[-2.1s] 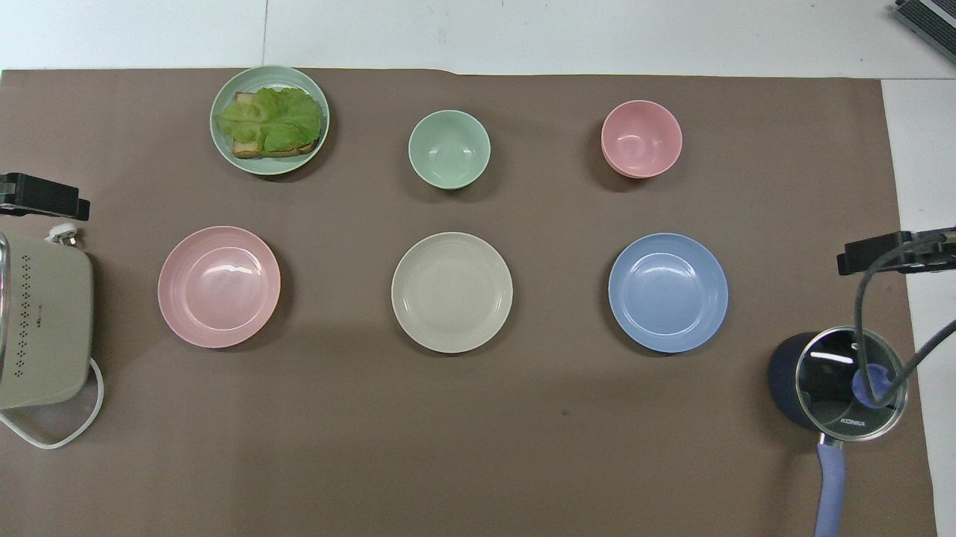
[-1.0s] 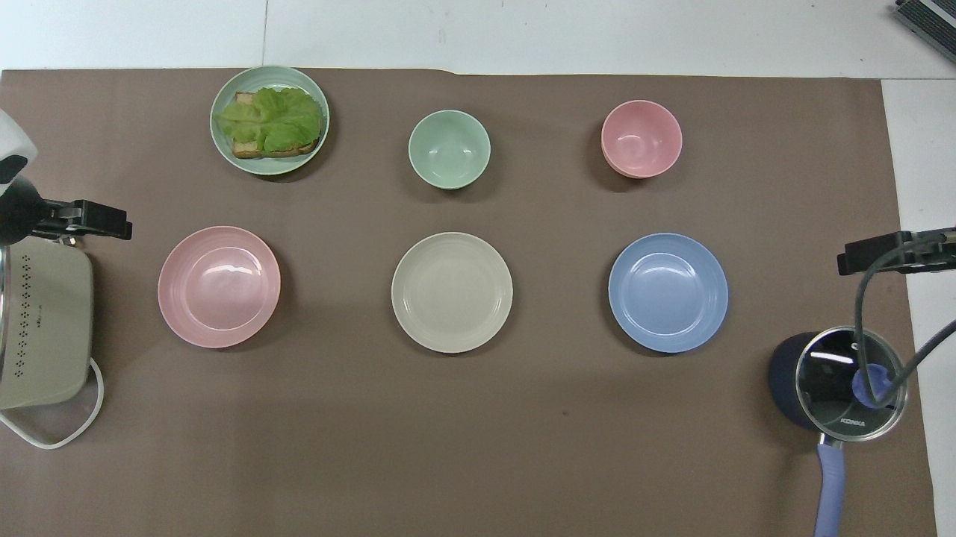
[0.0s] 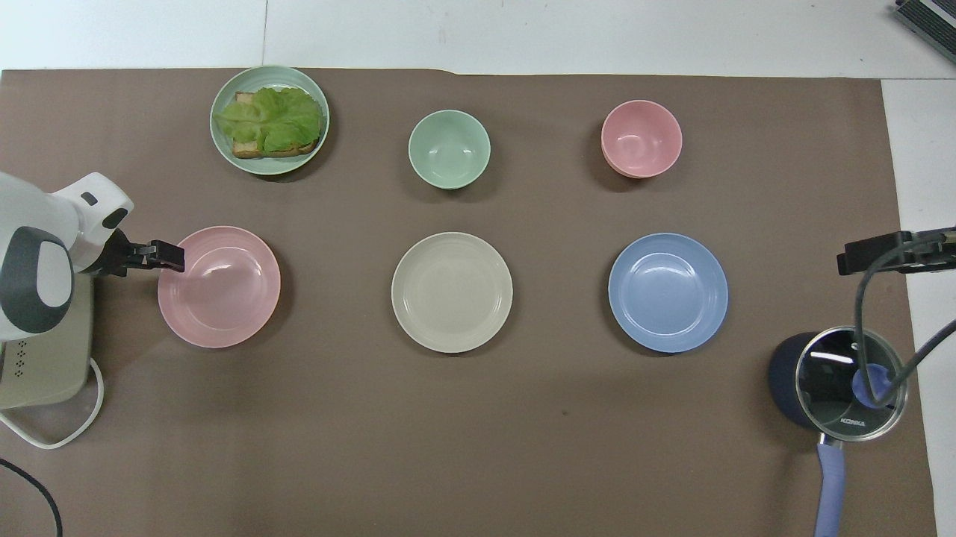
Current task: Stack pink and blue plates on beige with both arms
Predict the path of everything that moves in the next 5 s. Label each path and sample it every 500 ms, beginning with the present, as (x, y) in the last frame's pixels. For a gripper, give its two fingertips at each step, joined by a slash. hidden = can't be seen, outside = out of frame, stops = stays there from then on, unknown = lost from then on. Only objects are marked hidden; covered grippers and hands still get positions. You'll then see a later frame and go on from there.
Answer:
pink plate: (220, 286) (222, 284) (218, 280) (215, 257) (281, 243) (412, 251) (442, 264) (447, 274) (450, 286) stops
robot's left gripper: (187, 280)/(136, 285) (171, 285)/(158, 287) (160, 286)/(158, 286) (122, 261)/(120, 261) (223, 253)/(221, 253) (370, 269)/(368, 270) (386, 281)/(384, 281) (387, 282)/(382, 284) (381, 254)/(332, 272) (223, 211)/(158, 223) (129, 216)/(51, 218)
robot's right gripper: (931, 262)/(846, 265) (931, 262)/(846, 265) (931, 262)/(846, 265) (931, 262)/(846, 265) (931, 262)/(846, 265) (933, 262)/(848, 265) (932, 258)/(847, 260) (851, 262)/(780, 265) (781, 273)/(723, 276) (750, 278)/(699, 285) (725, 286)/(699, 290)

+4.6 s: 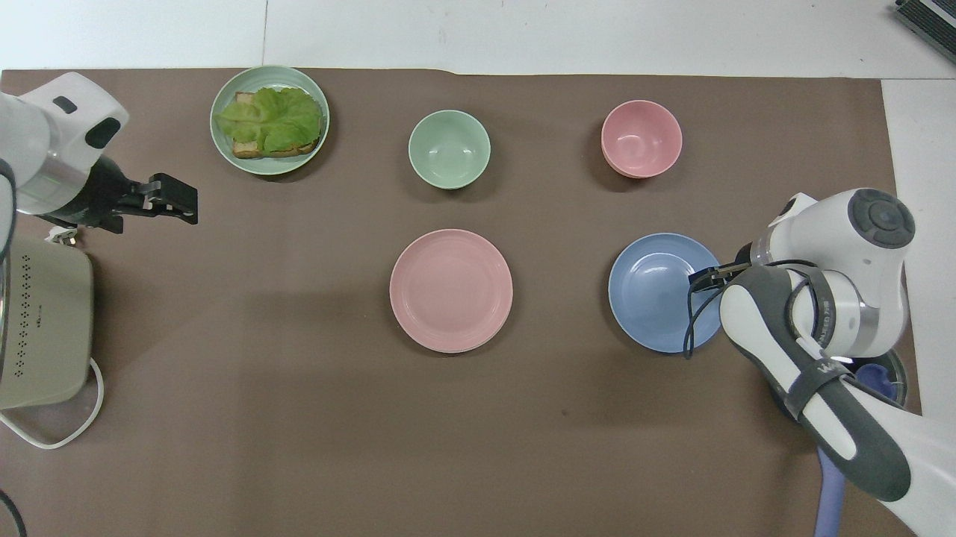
blue plate: (668, 292) (668, 292) (669, 286) (652, 277) (574, 268) (490, 276) (444, 289) (450, 289) stops
robot's left gripper: (182, 214)/(111, 222) (113, 215)/(33, 215) (93, 215)/(11, 214) stops
robot's right gripper: (745, 279)/(696, 287) (718, 286)/(703, 288) (722, 277)/(718, 277) (734, 264)/(730, 265) (619, 263)/(616, 263) (516, 277)/(512, 277) (505, 288)/(501, 288) (509, 285)/(504, 285) (562, 243)/(519, 247) (708, 210)/(645, 208) (826, 213)/(752, 203)

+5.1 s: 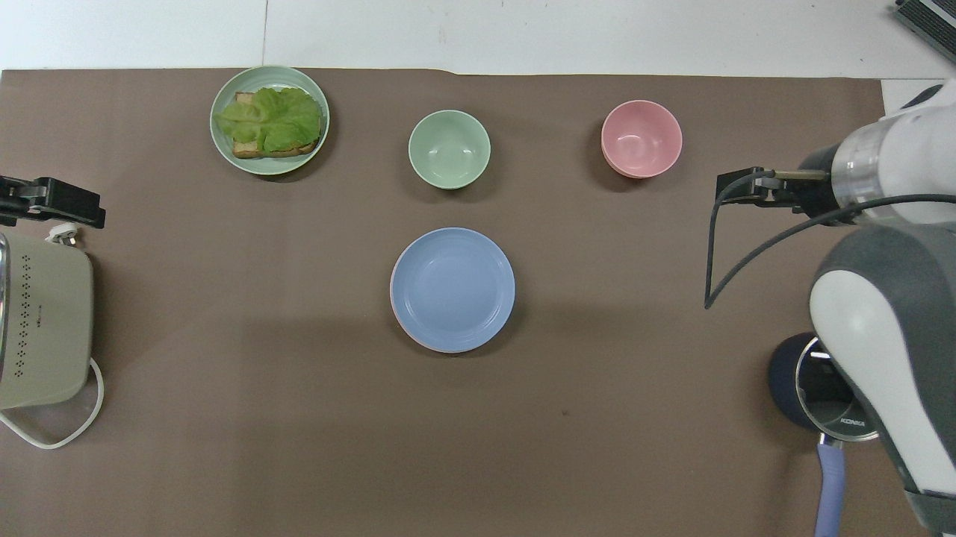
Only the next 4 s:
robot's right gripper: (847, 217)/(770, 206) outside/(881, 245) (953, 274)/(865, 274) stops

